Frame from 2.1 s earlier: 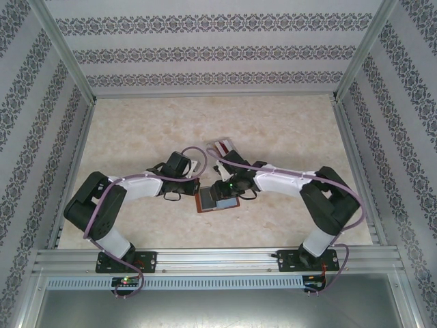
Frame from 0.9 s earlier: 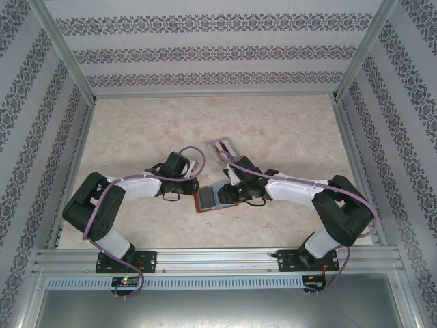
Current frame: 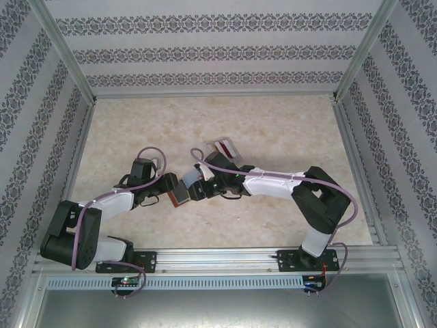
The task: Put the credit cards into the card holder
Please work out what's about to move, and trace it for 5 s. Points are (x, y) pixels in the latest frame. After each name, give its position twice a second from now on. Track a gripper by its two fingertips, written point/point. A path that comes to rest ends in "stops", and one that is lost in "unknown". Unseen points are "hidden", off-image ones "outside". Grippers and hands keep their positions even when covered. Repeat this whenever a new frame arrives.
brown leather card holder: (187, 188) (188, 188) (190, 189) (214, 201) (219, 198) stops
robot's left gripper: (166, 184)/(176, 180) (162, 183)/(174, 178) (174, 191)/(177, 189) (204, 188)/(207, 187) (181, 176)/(188, 174) (167, 181)/(175, 179) (164, 182)/(174, 180) stops
robot's right gripper: (191, 194)/(201, 190) (197, 187)/(207, 185) (193, 187)/(194, 187) (223, 198)/(223, 198) (205, 201)/(210, 200) (198, 193)/(207, 190) (219, 144)/(231, 142) (227, 149)/(238, 147) (227, 147)/(238, 143) (229, 147)/(238, 144) (232, 147)/(242, 142)

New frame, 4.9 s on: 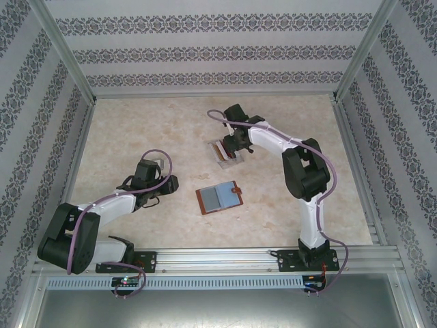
black credit card: (229, 149) (231, 147) (233, 155) (233, 167) (228, 188) (224, 195) (221, 195) (217, 196) (217, 198) (210, 201) (205, 203)
robot's left gripper: (165, 184)/(176, 182) (165, 184)/(176, 182) (166, 184)/(177, 182) (174, 182)/(185, 182) (191, 189)/(198, 190) (195, 189)/(200, 191) (195, 191)/(199, 192) (195, 191)/(199, 192) (195, 190)/(198, 191) (196, 190)/(198, 191) (190, 188)/(194, 188)
robot's right gripper: (231, 147)/(242, 142) (236, 143)/(242, 140) (234, 143)/(234, 143) (233, 171)/(233, 171) (228, 192)/(228, 192) (226, 191)/(226, 192) (221, 191)/(222, 191) (218, 191)/(220, 192) (221, 193)/(224, 194) (214, 196)/(215, 196) (207, 198)/(211, 198)

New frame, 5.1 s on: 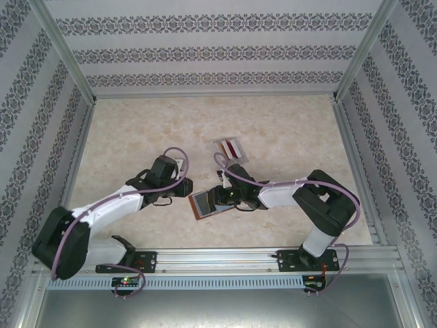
robot's left gripper: (187, 186)/(192, 187) (191, 212)/(194, 212) (194, 212)/(194, 212) (194, 211)/(194, 211) (194, 211)/(194, 211) (194, 209)/(194, 209) (189, 202)/(202, 201) (183, 206)/(200, 204) (192, 205)/(204, 203) (204, 194)/(215, 193) (218, 197)/(226, 197)
robot's right gripper: (208, 198)/(212, 198) (212, 200)/(212, 200) (209, 199)/(210, 199) (218, 195)/(227, 193) (226, 195)/(237, 191) (235, 192)/(236, 192) (228, 197)/(228, 197) (227, 198)/(227, 198) (223, 199)/(224, 199) (220, 201)/(220, 201) (229, 200)/(229, 200)

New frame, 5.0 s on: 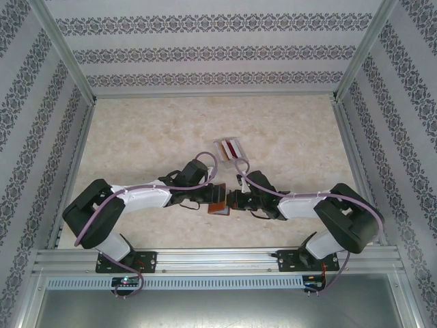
brown leather card holder: (219, 200) (225, 200) (226, 199) (228, 198) stops
robot's left gripper: (217, 197)/(225, 197) (217, 198)/(223, 198) (218, 198)/(224, 198) (221, 197)/(226, 197) (221, 197)/(226, 197) (222, 197)/(227, 197) (222, 197)/(226, 197) (222, 197)/(226, 197) (217, 198)/(220, 198) (200, 187)/(206, 186) (163, 166)/(187, 168)
robot's right gripper: (226, 201)/(226, 201) (237, 199)/(238, 199) (239, 200)/(242, 201) (241, 198)/(242, 198) (242, 198)/(242, 198) (236, 195)/(236, 196) (232, 198)/(232, 198) (232, 198)/(232, 198) (230, 198)/(231, 198) (232, 179)/(240, 178) (271, 157)/(297, 155)

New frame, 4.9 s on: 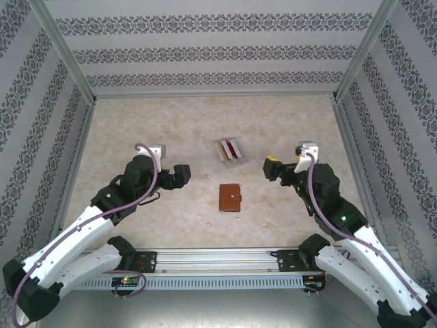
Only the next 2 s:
robot's left gripper: (164, 167)/(188, 168) (153, 172)/(177, 181) (131, 159)/(155, 163) (129, 155)/(152, 155) (129, 155)/(152, 154)
robot's right gripper: (268, 157)/(294, 154) (284, 172)/(311, 170) (288, 167)/(313, 167) (285, 148)/(308, 149) (284, 147)/(307, 148)

